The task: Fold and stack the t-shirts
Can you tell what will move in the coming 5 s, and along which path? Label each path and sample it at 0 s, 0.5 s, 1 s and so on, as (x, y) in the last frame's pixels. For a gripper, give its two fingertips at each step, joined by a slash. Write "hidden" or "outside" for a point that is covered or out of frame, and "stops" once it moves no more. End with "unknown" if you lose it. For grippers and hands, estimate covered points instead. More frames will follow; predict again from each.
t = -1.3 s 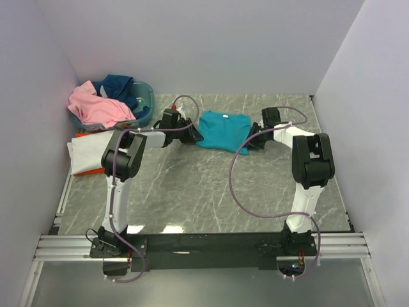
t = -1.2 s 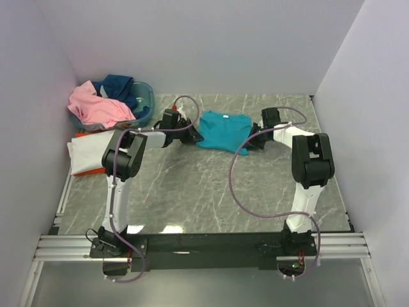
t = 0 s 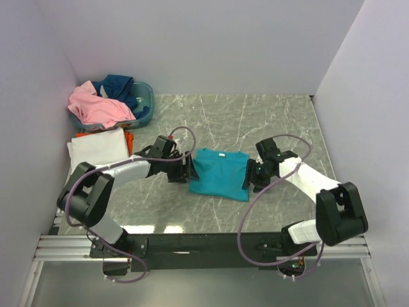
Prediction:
teal t-shirt: (220, 174) (220, 174) (220, 174) (218, 173) (214, 172) (187, 171) (158, 160) (139, 147) (125, 143) (121, 138) (117, 136)
robot's left gripper: (186, 181)/(199, 178) (187, 176)/(200, 172) (193, 173)/(204, 169) (200, 169)/(211, 166) (202, 168)/(202, 168) (170, 167)/(170, 167) (138, 149)/(138, 149) (125, 129)/(125, 129) (114, 126)/(114, 126) (108, 120)/(108, 120) (101, 119)/(101, 119)
robot's right gripper: (243, 188)/(253, 190) (234, 168)/(244, 170) (222, 175)/(230, 178) (220, 176)/(228, 179) (219, 176)/(228, 179) (222, 170)/(232, 172) (222, 169)/(232, 171) (223, 168)/(232, 170) (222, 169)/(231, 170) (222, 171)/(231, 173) (222, 172)/(231, 174)

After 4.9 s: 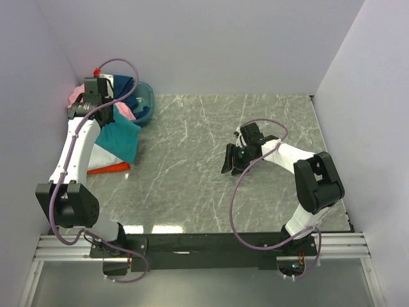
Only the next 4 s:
teal t-shirt: (118, 136) (114, 136) (109, 138) (103, 141) (99, 146) (97, 148) stops
robot's left gripper: (103, 119)/(103, 119) (98, 119)/(98, 119) (90, 124)/(90, 124) (80, 134)/(80, 134) (78, 144)/(78, 144) (66, 155)/(85, 145) (66, 127)/(88, 114) (140, 150)/(161, 144) (146, 151)/(166, 144)
robot's right gripper: (222, 172)/(231, 174) (222, 172)/(231, 174) (222, 173)/(231, 175) (222, 175)/(231, 177) (222, 175)/(231, 177) (223, 175)/(231, 176) (227, 168)/(236, 169) (234, 160)/(244, 162) (238, 161)/(248, 163)

